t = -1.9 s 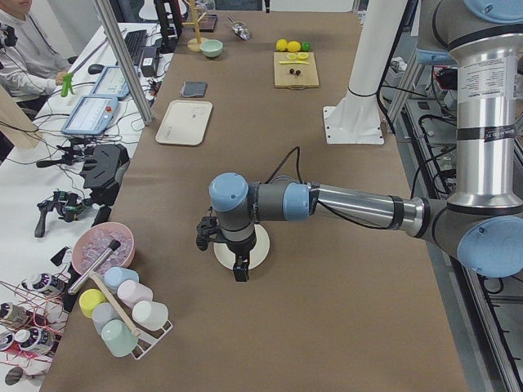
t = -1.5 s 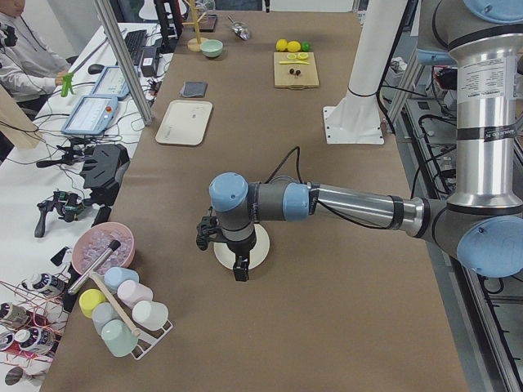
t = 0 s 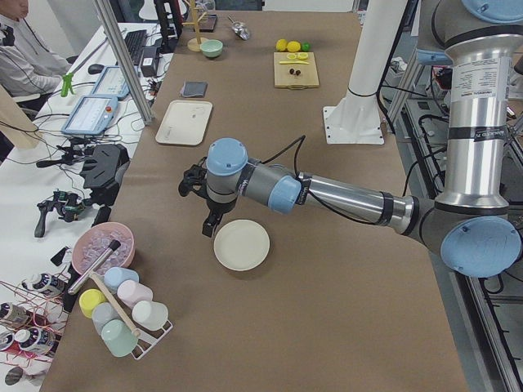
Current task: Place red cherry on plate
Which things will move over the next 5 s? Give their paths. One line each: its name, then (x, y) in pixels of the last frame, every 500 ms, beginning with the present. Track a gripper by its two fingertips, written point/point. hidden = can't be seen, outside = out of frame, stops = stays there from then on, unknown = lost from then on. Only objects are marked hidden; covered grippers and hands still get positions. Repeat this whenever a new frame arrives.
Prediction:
cream round plate: (242, 245) (242, 245) (242, 245) (242, 245) (244, 245) (247, 246) (248, 227) (247, 187) (247, 150) (249, 132) (252, 127)
robot's left gripper: (211, 232)/(225, 208) (203, 217)/(215, 192) (206, 228)/(218, 205) (214, 264)/(226, 243) (228, 277)/(235, 263) (237, 276)/(239, 270) (235, 264)/(236, 263) (234, 216)/(235, 214) (238, 167)/(238, 166) (247, 140)/(247, 139) (254, 133)/(254, 132)
robot's right gripper: (259, 5)/outside outside outside (251, 9)/(249, 3) (252, 12)/(250, 6) stops

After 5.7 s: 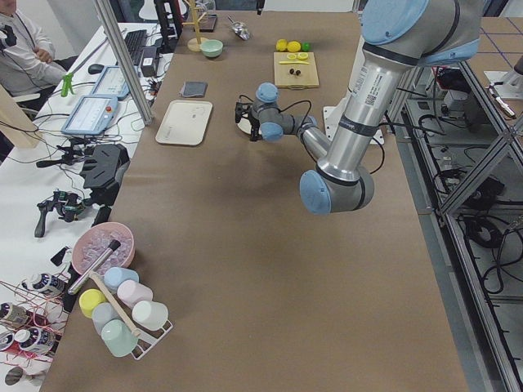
dark red cherry: (292, 71) (292, 71) (292, 71) (292, 71) (292, 71) (292, 71) (292, 71) (292, 71) (284, 81) (275, 96) (265, 110)
dark red cherry: (297, 73) (297, 73) (297, 73) (297, 73) (297, 73) (297, 73) (297, 73) (297, 73) (291, 84) (281, 99) (272, 114)
robot's left gripper: (251, 140)/(252, 129) (224, 162)/(229, 144) (197, 215)/(211, 195) (202, 256)/(214, 232) (202, 257)/(214, 233) (202, 257)/(214, 233) (201, 257)/(213, 232) (202, 257)/(213, 233) (204, 258)/(216, 234) (208, 261)/(219, 237) (209, 263)/(220, 238)
robot's right gripper: (255, 14)/(254, 8) (257, 30)/(257, 24) (266, 51)/(266, 43) (275, 65)/(276, 57) (282, 73)/(285, 66) (285, 74)/(287, 68) (286, 74)/(287, 69) (286, 73)/(287, 71) (281, 77)/(282, 75) (273, 93)/(274, 90) (258, 113)/(260, 110)

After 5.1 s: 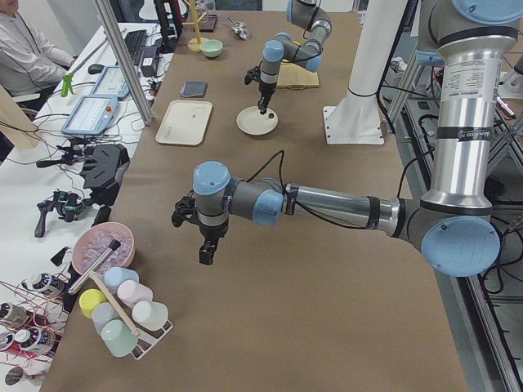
dark red cherry: (263, 112) (259, 117) (255, 122) stops
dark red cherry: (270, 116) (266, 121) (261, 125) stops
robot's left gripper: (209, 263)/(220, 239) (211, 266)/(222, 241) (219, 273)/(228, 247) (234, 275)/(240, 247) (240, 274)/(244, 245) (236, 278)/(242, 249) stops
robot's right gripper: (256, 115)/(258, 112) (248, 122)/(252, 117) (250, 107)/(255, 97) (245, 65)/(246, 55) (244, 31)/(242, 21) (257, 14)/(255, 5) (263, 9)/(262, 1) (263, 8)/outside (264, 10)/(263, 2) (268, 10)/(267, 3) (269, 11)/(267, 3)

